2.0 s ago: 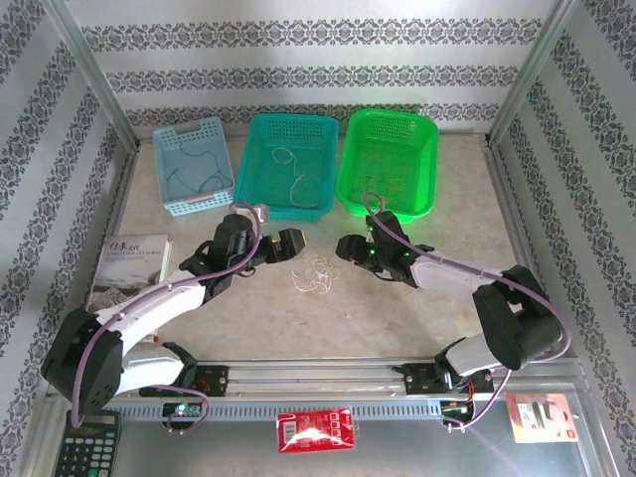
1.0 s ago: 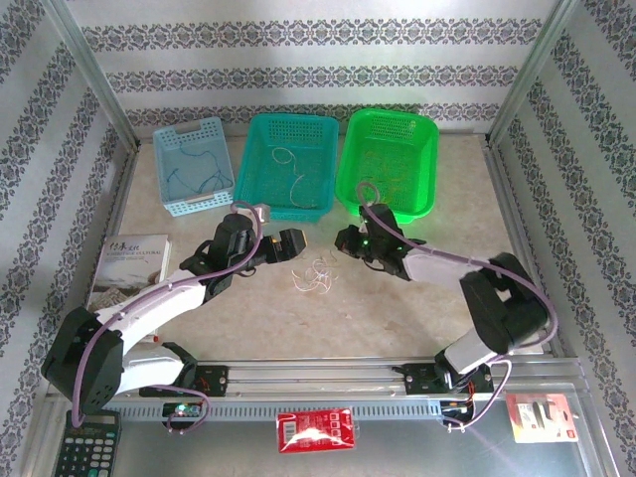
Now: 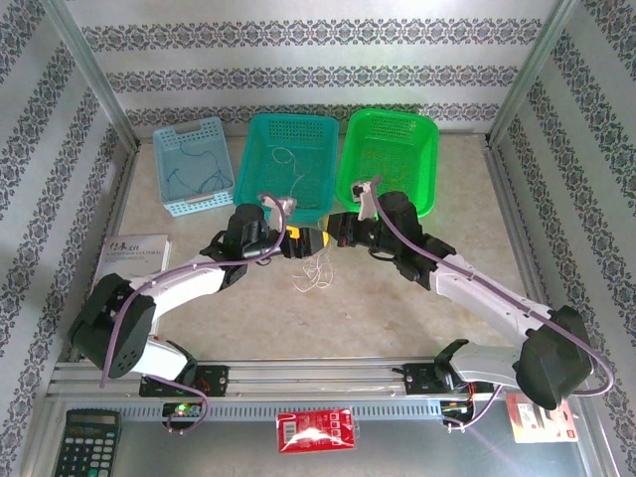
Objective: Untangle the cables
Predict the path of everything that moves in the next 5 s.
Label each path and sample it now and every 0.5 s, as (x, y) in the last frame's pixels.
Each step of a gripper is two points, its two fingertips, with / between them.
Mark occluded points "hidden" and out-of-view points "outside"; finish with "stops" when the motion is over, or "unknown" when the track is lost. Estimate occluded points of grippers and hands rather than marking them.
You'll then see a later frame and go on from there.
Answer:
yellow cable: (320, 251) (320, 251) (323, 242) (344, 206) (383, 180) (377, 186) stops
long white cable: (313, 274) (313, 274) (318, 271) (340, 277) (342, 279) (342, 279) (342, 279) (342, 279) (342, 279) (342, 279) (345, 266)
short white cable: (317, 273) (317, 273) (317, 276) (342, 286) (348, 286) (348, 286) (348, 286) (348, 286) (348, 286) (348, 286) (352, 283)
robot's left gripper: (307, 233)/(327, 237) (321, 231)/(335, 235) (333, 237)/(335, 237) (330, 243)/(332, 244) (326, 240)/(333, 242) (316, 231)/(334, 236) (297, 228)/(322, 233) (294, 235)/(319, 239) (310, 265)/(328, 269) (322, 270)/(335, 273) (335, 253)/(335, 253)
robot's right gripper: (325, 221)/(325, 221) (325, 219)/(325, 219) (328, 203)/(329, 203) (350, 167)/(351, 167) (393, 145)/(394, 146) (385, 136)/(398, 143) (370, 141)/(384, 147) (351, 235)/(367, 237) (364, 269)/(379, 272) (364, 266)/(379, 269) (360, 263)/(375, 265)

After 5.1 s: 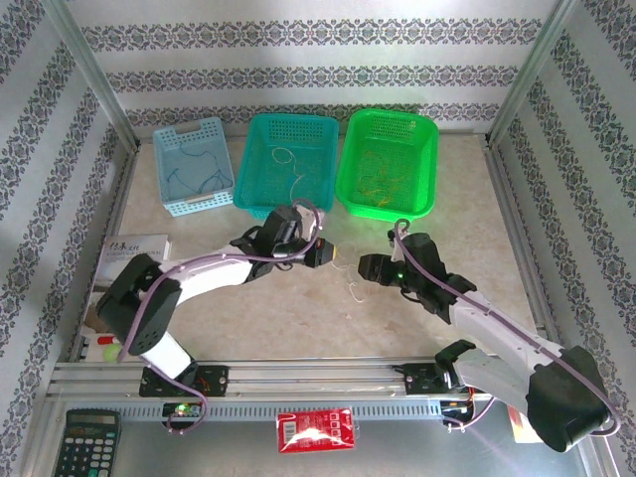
long white cable: (346, 264) (343, 252) (342, 243) (338, 242) (336, 226) (330, 208) (332, 208) (331, 209) (329, 206) (331, 202) (335, 198)
short white cable: (353, 282) (346, 271) (343, 259) (339, 265) (337, 253) (336, 246) (339, 242) (330, 240) (324, 238) (328, 236) (335, 234)
robot's left gripper: (335, 252)/(335, 252) (335, 234)/(335, 234) (333, 229)/(333, 229) (329, 228)/(330, 228) (331, 209)/(331, 209) (324, 189)/(324, 189) (320, 182)/(320, 182) (320, 183)/(320, 183) (320, 181)/(320, 181) (321, 180)/(321, 180) (322, 173)/(322, 173)
robot's right gripper: (360, 263)/(375, 265) (356, 245)/(370, 246) (357, 239)/(372, 240) (340, 250)/(354, 246) (341, 245)/(341, 245) (341, 245)/(348, 245) (356, 252)/(368, 252) (361, 249)/(376, 249) (349, 244)/(363, 244) (343, 239)/(356, 239) (336, 229)/(344, 231)

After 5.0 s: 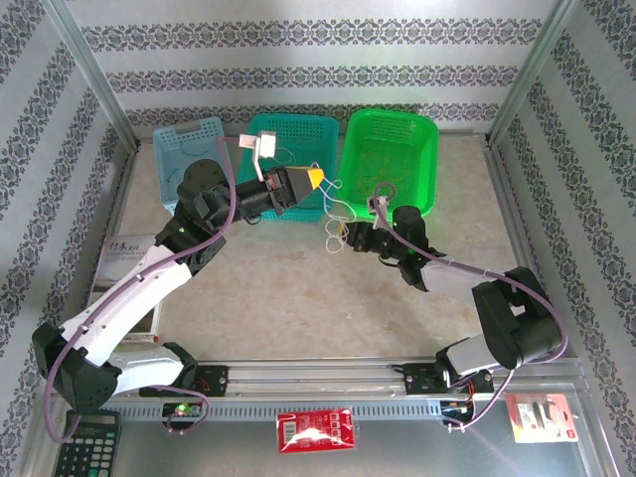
long white cable: (335, 198) (284, 156) (270, 143) (258, 145) (266, 158) (275, 156) (281, 157) (282, 170) (282, 179) stops
short white cable: (336, 234) (329, 195) (371, 255) (356, 290) (335, 280) (335, 280) (335, 280) (335, 280) (334, 272) (332, 247) (330, 227)
robot's left gripper: (322, 173)/(322, 173) (250, 130)/(250, 130) (228, 115)/(228, 115) (235, 116)/(235, 116) (242, 129)/(242, 129) (246, 129)/(246, 129) (263, 130)/(263, 130) (265, 149)/(283, 141) (255, 140)/(278, 134) (255, 201)/(276, 193) (267, 216)/(287, 208)
robot's right gripper: (339, 228)/(340, 229) (374, 240)/(374, 240) (386, 256)/(386, 256) (362, 273)/(363, 273) (350, 255)/(368, 255) (334, 222)/(352, 220) (334, 241)/(352, 240) (340, 277)/(359, 275) (338, 287)/(353, 286) (342, 263)/(343, 263) (337, 221)/(337, 221)

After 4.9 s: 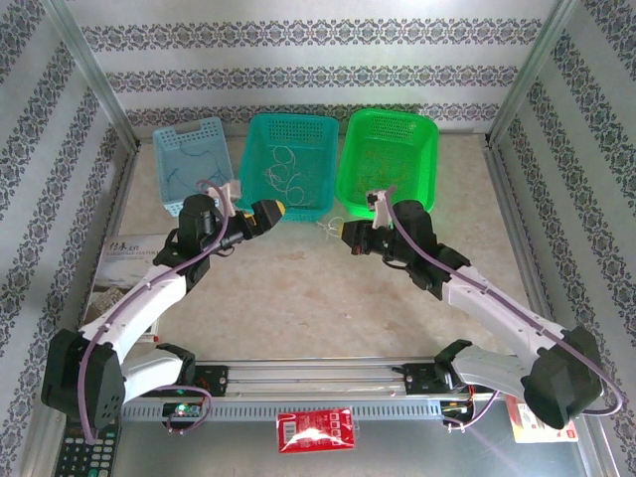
short white cable: (331, 229) (322, 220) (321, 216) (324, 211) (348, 204) (329, 182) (300, 159) (274, 146) (275, 153) (278, 180) (279, 185)
robot's left gripper: (263, 217)/(283, 208) (284, 226)/(304, 220) (300, 227)/(321, 222) (312, 232)/(326, 229) (314, 232)/(315, 232) (262, 174)/(262, 174) (275, 120)/(275, 120) (277, 98)/(277, 98) (280, 99)/(280, 99) (263, 133)/(292, 132) (212, 173)/(248, 176)
robot's right gripper: (339, 228)/(340, 228) (332, 213)/(332, 213) (329, 212)/(329, 212) (328, 209)/(328, 209) (370, 187)/(370, 187) (389, 222)/(389, 222) (358, 238)/(369, 242) (372, 233)/(385, 238) (385, 235)/(398, 241) (385, 233)/(406, 240) (412, 222)/(445, 231)

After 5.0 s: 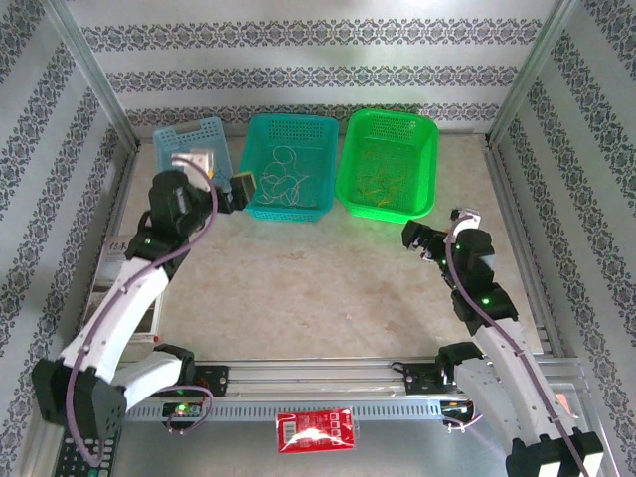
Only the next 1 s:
robot's left gripper: (213, 171)/(249, 175) (178, 229)/(216, 228) (177, 236)/(213, 233)
robot's right gripper: (412, 222)/(445, 231) (432, 235)/(469, 243) (416, 230)/(451, 232)

